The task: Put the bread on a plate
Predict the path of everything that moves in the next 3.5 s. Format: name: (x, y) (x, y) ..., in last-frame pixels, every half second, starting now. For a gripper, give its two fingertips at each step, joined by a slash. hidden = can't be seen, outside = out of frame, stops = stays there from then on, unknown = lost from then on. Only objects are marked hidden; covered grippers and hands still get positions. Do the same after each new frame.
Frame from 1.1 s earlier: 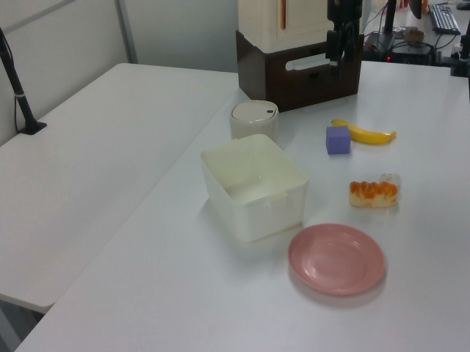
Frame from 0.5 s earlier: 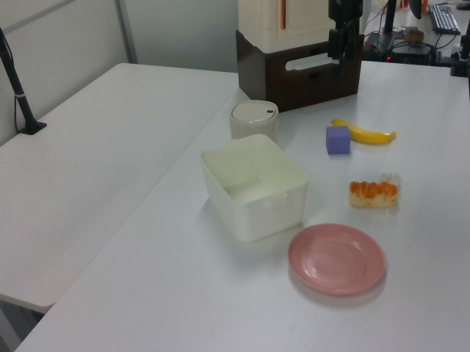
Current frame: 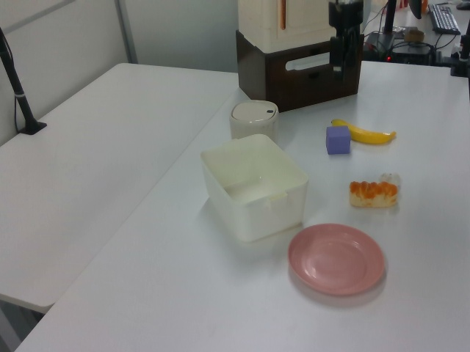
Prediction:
bread with orange topping: (374, 194) (374, 194) (374, 194) (374, 194) (364, 186) (348, 171) (343, 227) (329, 246)
gripper: (350, 66)/(339, 80) (349, 110)/(340, 127) (363, 147)/(358, 166) (367, 179)/(368, 200) (362, 187)/(362, 195) (341, 161)/(338, 170) (338, 215)/(333, 230) (330, 204)/(320, 229)

